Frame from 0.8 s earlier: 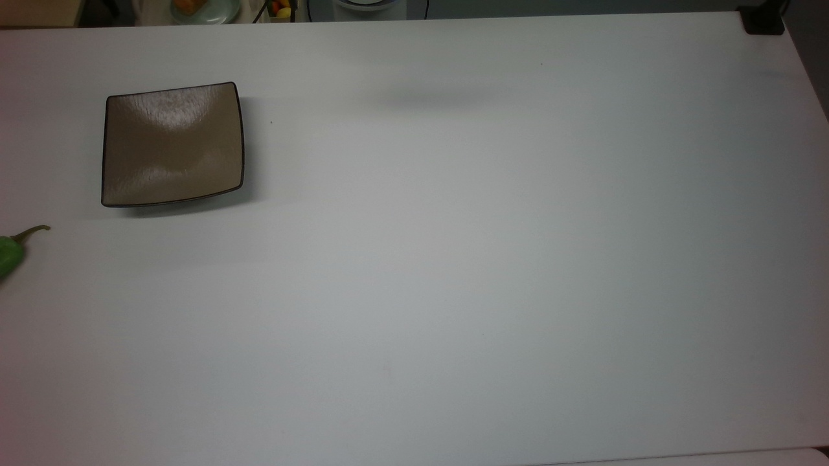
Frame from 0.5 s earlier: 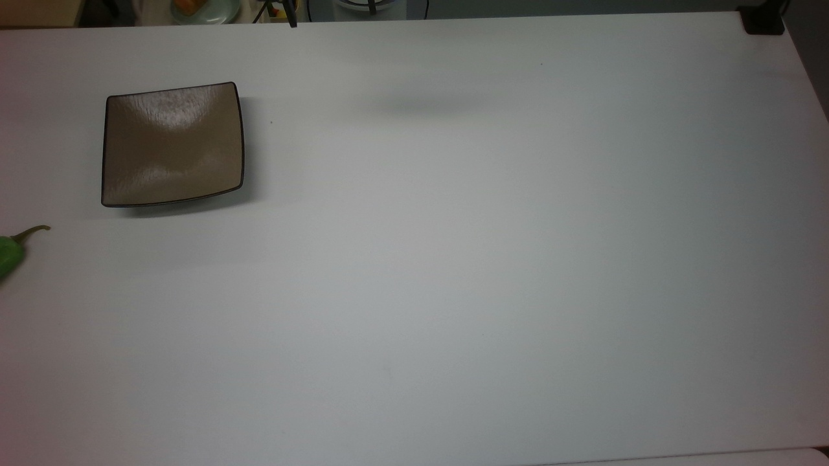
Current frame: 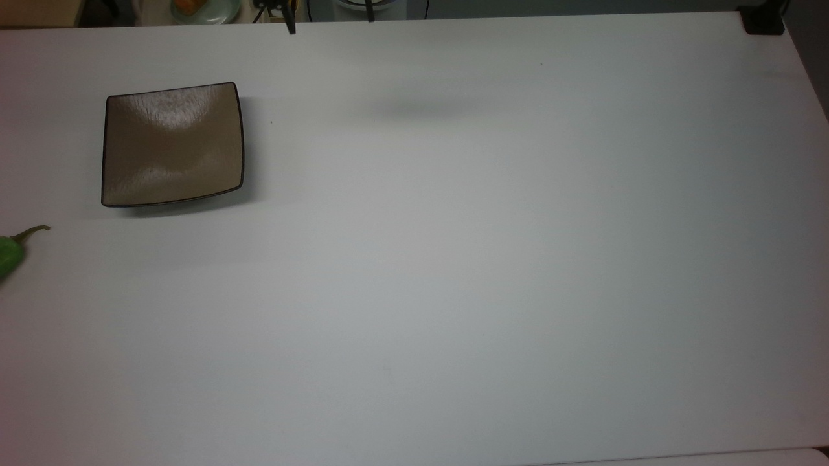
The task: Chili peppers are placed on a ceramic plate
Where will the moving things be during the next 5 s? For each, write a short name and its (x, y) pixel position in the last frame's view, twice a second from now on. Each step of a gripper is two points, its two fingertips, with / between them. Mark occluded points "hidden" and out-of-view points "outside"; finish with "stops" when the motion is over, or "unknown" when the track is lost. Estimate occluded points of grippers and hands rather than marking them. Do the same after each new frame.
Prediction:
gripper: (294, 28)/(365, 17) (173, 87)/(243, 93) (37, 148)/(91, 178) outside/(7, 222) outside outside outside/(1, 276) outside outside outside outside

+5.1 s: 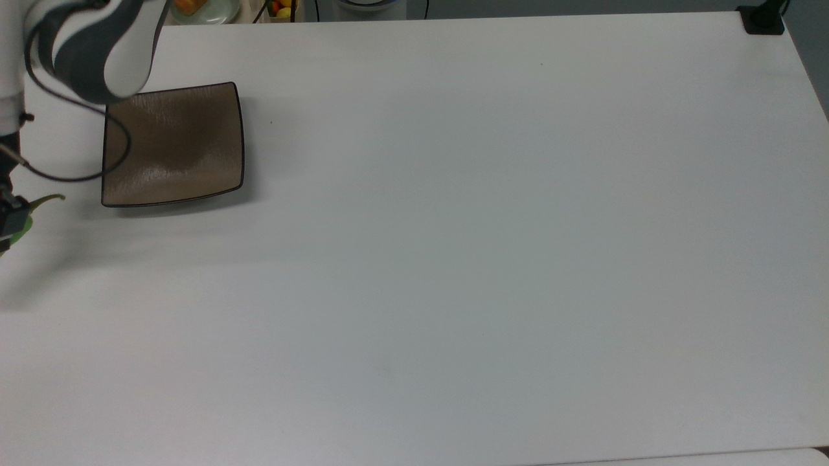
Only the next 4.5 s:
green chili pepper: (3, 243) (60, 201) (126, 138) (153, 119) (169, 129) (167, 141) stops
gripper: outside (51, 188)/(71, 200) (116, 125)/(139, 134) (146, 103)/(168, 111) (165, 118)/(187, 126) (160, 132)/(182, 140) (158, 132)/(180, 140) (156, 131)/(183, 140) (144, 117)/(196, 135) (155, 85)/(214, 105)

